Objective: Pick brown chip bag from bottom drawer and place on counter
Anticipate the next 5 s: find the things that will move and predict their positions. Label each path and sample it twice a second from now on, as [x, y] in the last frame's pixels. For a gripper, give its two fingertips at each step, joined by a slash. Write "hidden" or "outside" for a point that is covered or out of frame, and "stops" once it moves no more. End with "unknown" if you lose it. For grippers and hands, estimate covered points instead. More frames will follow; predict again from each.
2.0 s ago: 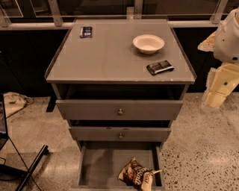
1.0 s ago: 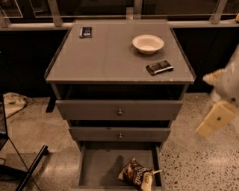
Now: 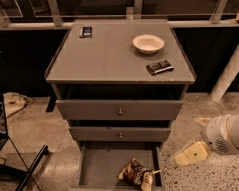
robot gripper with yellow fingers: [196, 120]/[173, 162] [193, 132]/[168, 174] [186, 150]/[158, 187] [181, 155]/[152, 187] [180, 156]/[152, 185] [179, 158]/[150, 185] [173, 160]/[147, 185] [170, 164]/[145, 186] [171, 166]/[146, 188] [164, 169]/[143, 187] [156, 172]/[140, 186]

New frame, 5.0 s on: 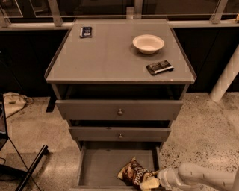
brown chip bag: [137, 175] [136, 175] [135, 175] [135, 174] [135, 174] [137, 173] [139, 172] [140, 163] [140, 155] [140, 148] [140, 143]
robot gripper with yellow fingers: [156, 172]/[140, 186] [152, 173]/[138, 186] [149, 173]/[136, 186] [147, 175]/[138, 184] [146, 176]/[140, 182] [147, 174]/[142, 179] [148, 172]/[144, 177] [150, 162]/[145, 167] [151, 151]/[146, 158] [152, 143]/[147, 150] [152, 138]/[148, 145]

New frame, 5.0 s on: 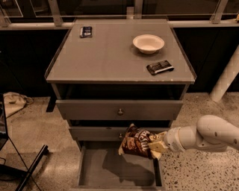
brown chip bag: [140, 143] [138, 143] [136, 138] [130, 124] [124, 117] [120, 109] [118, 95] [114, 70] [117, 51] [118, 47] [119, 43]
robot gripper with yellow fingers: [152, 138]/[148, 145] [151, 137]/[147, 145] [150, 131]/[145, 140] [143, 114]/[138, 124] [137, 105]/[132, 115] [133, 96]/[128, 106] [130, 81]/[126, 93] [128, 53]/[123, 66] [131, 31]/[126, 43] [130, 28]/[126, 39] [129, 25]/[125, 34]

